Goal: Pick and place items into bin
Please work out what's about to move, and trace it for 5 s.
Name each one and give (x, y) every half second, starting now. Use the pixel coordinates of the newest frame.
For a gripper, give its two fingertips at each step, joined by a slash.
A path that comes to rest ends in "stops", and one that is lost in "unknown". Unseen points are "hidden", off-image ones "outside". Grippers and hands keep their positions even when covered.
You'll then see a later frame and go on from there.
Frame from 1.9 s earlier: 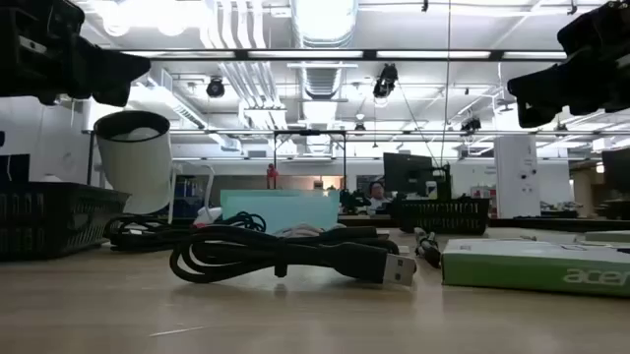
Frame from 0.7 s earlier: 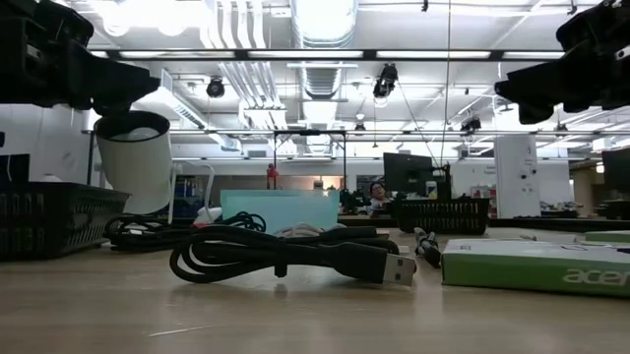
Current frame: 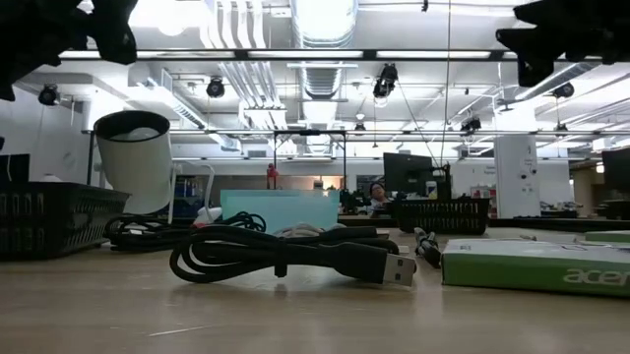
green and white flat box: (622, 237) (622, 237) (622, 237) (622, 237) (622, 237) (622, 237) (622, 237) (623, 237) (625, 238) (606, 218) (537, 170)
robot's left gripper: outside (168, 21)/(151, 6) (169, 23)/(153, 9) (172, 30)/(156, 17) stops
robot's right gripper: (510, 16)/(494, 35) (476, 60)/(474, 80) (481, 119)/(496, 136) (546, 146)/(576, 159) (599, 209)/outside (612, 221)/outside (616, 246)/outside outside outside outside (497, 152)/(497, 152)

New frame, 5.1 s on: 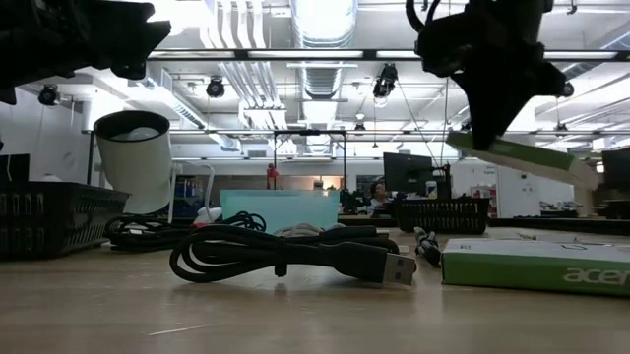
green and white flat box: (522, 159) (512, 165) (489, 164) (459, 165) (441, 169) (431, 165) (436, 166) (435, 167) (437, 173) (445, 187) (440, 198)
robot's right gripper: (484, 151)/(484, 151) (472, 154)/(472, 154) (455, 155)/(455, 155) (428, 160)/(428, 160) (415, 163)/(415, 163) (413, 161)/(413, 161) (419, 162)/(419, 162) (419, 161)/(419, 161) (419, 170)/(419, 170) (432, 188)/(432, 188) (424, 185)/(426, 183)

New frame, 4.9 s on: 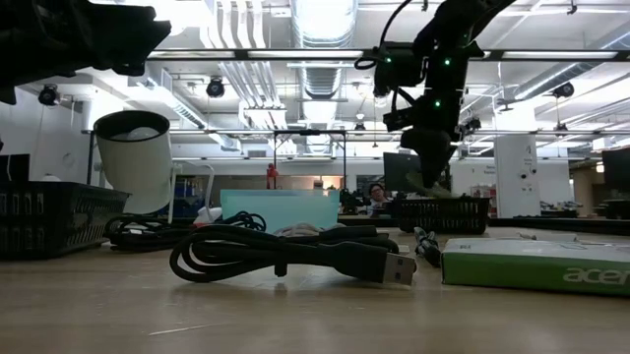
green and white flat box: (440, 194) (441, 216) stops
robot's right gripper: (427, 186)/(428, 185) (417, 172)/(422, 170) (415, 149)/(421, 156) (491, 125)/(487, 140) (510, 149)/(502, 170) (521, 193)/(509, 210) (522, 174)/(505, 203) (539, 204)/(519, 223) (546, 211)/(517, 223) (550, 237)/(521, 243) (549, 255)/(524, 257)

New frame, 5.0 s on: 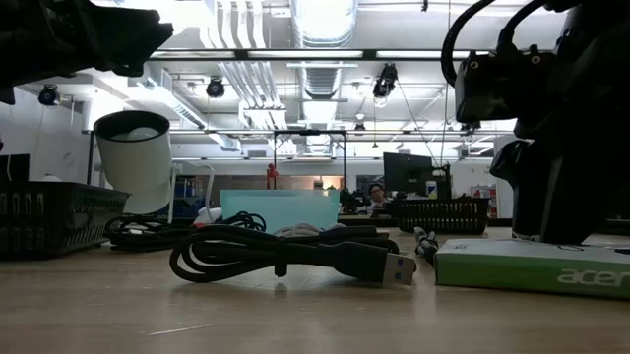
green and white Acer box: (540, 265) (558, 265) (556, 234) (554, 204) (503, 167) (449, 161) (444, 183) (440, 185) (439, 187) (440, 190) (442, 206)
robot's right gripper: (549, 255)/(524, 257) (575, 269)/(563, 271) (566, 264)/(565, 264) (535, 209)/(535, 209) (485, 173)/(485, 173) (440, 156)/(440, 156) (446, 182)/(446, 182) (444, 182)/(444, 181) stops

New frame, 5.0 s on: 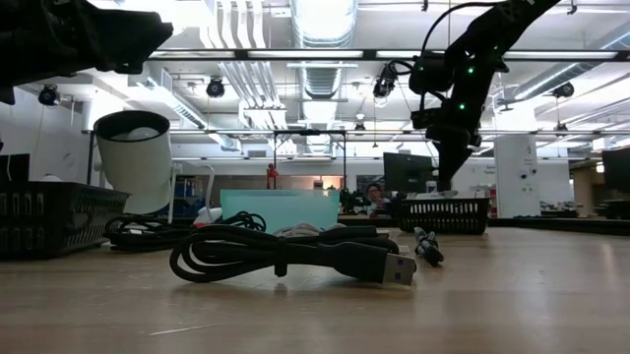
robot's right gripper: (440, 182)/(443, 182) (454, 188)/(457, 187) (458, 185)/(463, 184) (464, 178)/(471, 184) (472, 146)/(477, 159) (566, 96)/(567, 123) outside outside outside outside outside

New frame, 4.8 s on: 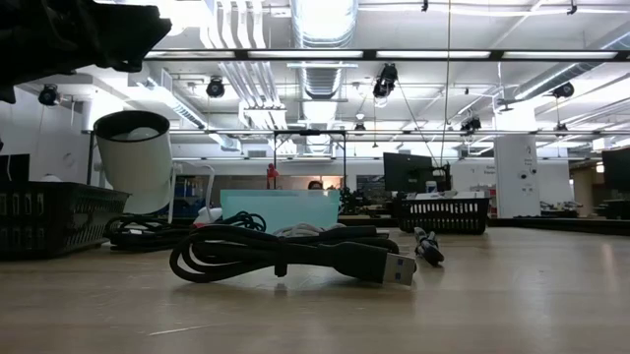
robot's left gripper: (172, 26)/(160, 19) (172, 26)/(160, 19) (172, 26)/(160, 19) (172, 26)/(160, 19) (172, 26)/(160, 19) (160, 10)/(141, 9) (177, 12)/(166, 35) outside/(270, 19) outside/(374, 3) outside outside
robot's right gripper: outside outside outside outside outside (562, 86)/(558, 93) (471, 56)/(482, 71) outside outside stops

